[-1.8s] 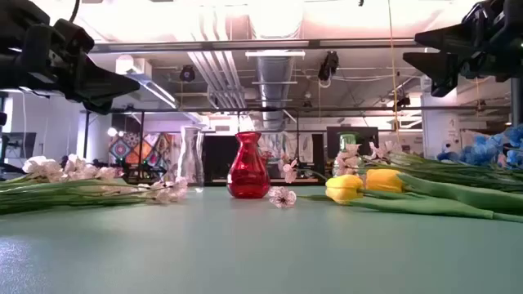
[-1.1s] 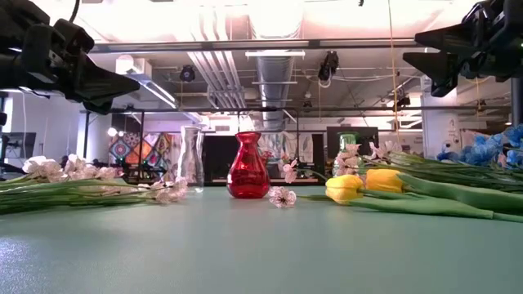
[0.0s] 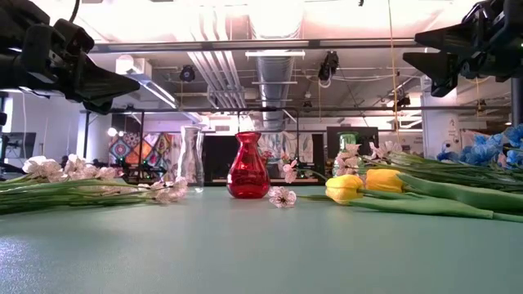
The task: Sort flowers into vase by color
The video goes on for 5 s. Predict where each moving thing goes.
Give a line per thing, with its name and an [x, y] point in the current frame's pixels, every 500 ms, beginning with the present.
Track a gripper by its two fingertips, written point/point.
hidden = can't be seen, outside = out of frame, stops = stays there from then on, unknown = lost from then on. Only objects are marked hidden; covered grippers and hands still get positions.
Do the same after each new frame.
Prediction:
robot's left gripper: [137, 87]/[137, 87] [137, 87]/[137, 87] [137, 87]/[137, 87] [137, 87]/[137, 87] [137, 87]/[137, 87] [137, 87]/[137, 87] [135, 31]/[135, 31] [150, 58]/[150, 58] [87, 105]/[87, 105] [72, 117]/[73, 117] [18, 157]/[32, 159]
robot's right gripper: [411, 54]/[401, 69] [411, 54]/[401, 69] [411, 54]/[401, 69] [411, 54]/[401, 69] [411, 54]/[401, 69] [411, 56]/[401, 67] [411, 50]/[401, 67] [420, 22]/[407, 46] [420, 22]/[407, 46] [419, 29]/[406, 53] [418, 32]/[405, 56]

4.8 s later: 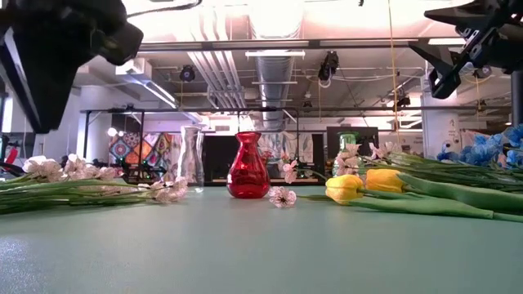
white blossom bunch: [92, 191] [93, 190] [94, 189] [95, 189] [108, 139] [122, 89] [179, 46] [235, 17] [241, 37] [247, 49] [251, 57]
robot's left gripper: [42, 133]/[49, 131] [20, 179]/[35, 191] [30, 207]/[45, 220] [42, 212]/[46, 215] [40, 188]/[40, 188] [81, 96]/[81, 96] outside outside [241, 17]/[241, 17] [254, 46]/[254, 46] [253, 56]/[256, 52]

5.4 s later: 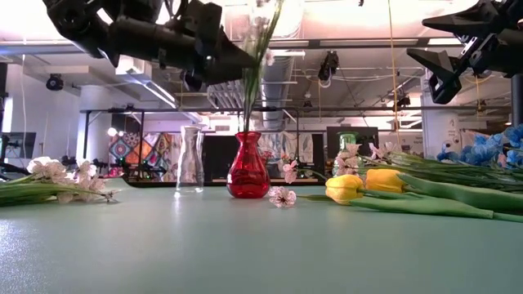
white blossom bunch: [256, 64] [270, 70] [283, 75] [294, 80] stops
robot's left gripper: [250, 74]/[257, 65] [224, 95]/[231, 84] [177, 103]/[183, 82] [178, 112]/[185, 96] [163, 120]/[168, 109] [148, 129]/[149, 123] stops
robot's right gripper: [417, 40]/[405, 64] [417, 40]/[405, 64] [431, 45]/[423, 76] [434, 95]/[447, 113] [467, 75]/[491, 95] outside outside outside outside outside outside

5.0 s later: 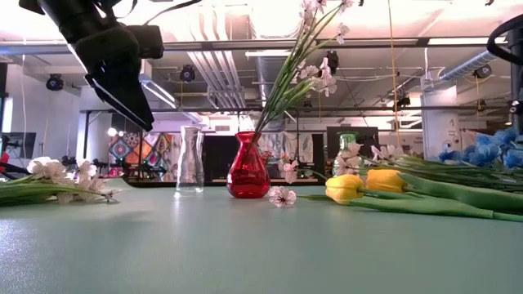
blue flower bunch: [494, 153] [480, 125] [464, 92] [440, 38] [431, 14] [421, 12] [403, 12] [390, 11] hidden hidden hidden
blue flower bunch: [485, 163] [471, 155] [457, 146] [450, 152] [455, 164] stops
white blossom bunch: [399, 172] [391, 173] [384, 174] stops
yellow tulip: [415, 201] [409, 202] [404, 203] stops
robot's left gripper: [150, 128]/[151, 123] [152, 127]/[153, 123] [152, 127]/[154, 122] [156, 124]/[158, 116] [140, 119]/[141, 99] [160, 92]/[166, 71] [180, 56]/[191, 42] [183, 60]/[195, 50] [185, 60]/[196, 52] stops
robot's right gripper: outside outside outside [496, 54]/[496, 54] [428, 15]/[428, 15] [420, 7]/[420, 7] outside outside outside outside outside

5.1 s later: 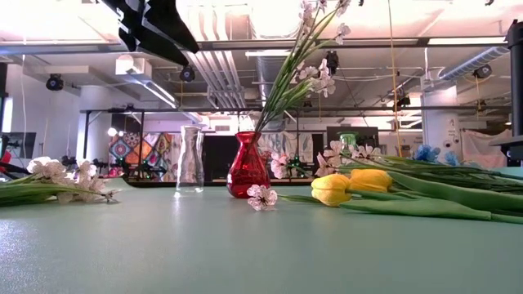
blue flower bunch: hidden [358, 15] [362, 34] [359, 50] [357, 61] [357, 78] [358, 94] [359, 99] stops
robot's left gripper: [188, 63]/[198, 52] [190, 69]/[201, 58] [191, 71]/[202, 60] [191, 71]/[202, 60] [191, 71]/[202, 60] [191, 71]/[202, 60] [190, 71]/[202, 60] [189, 74]/[200, 59] [142, 103]/[154, 84] [109, 101]/[120, 77] [66, 92]/[79, 59]
robot's right gripper: outside [361, 33]/[361, 33] [355, 65]/[355, 65] [355, 81]/[355, 81] [350, 91]/[350, 91] [346, 95]/[351, 97] [346, 106]/[362, 110] [355, 107]/[373, 115] [366, 110]/[384, 122] [368, 100]/[384, 120] [388, 79]/[399, 110]

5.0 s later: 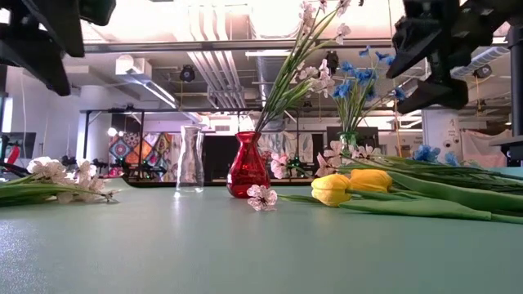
white blossom bunch: [53, 185] [53, 185] [53, 185] [53, 185] [53, 185] [53, 185] [54, 186] [58, 186] [62, 186] [64, 187] [67, 187]
robot's left gripper: [66, 92]/[79, 59] outside outside outside outside outside outside outside outside outside outside
robot's right gripper: [388, 79]/[399, 110] [427, 57]/[431, 99] [432, 56]/[434, 97] [429, 59]/[430, 98] stops

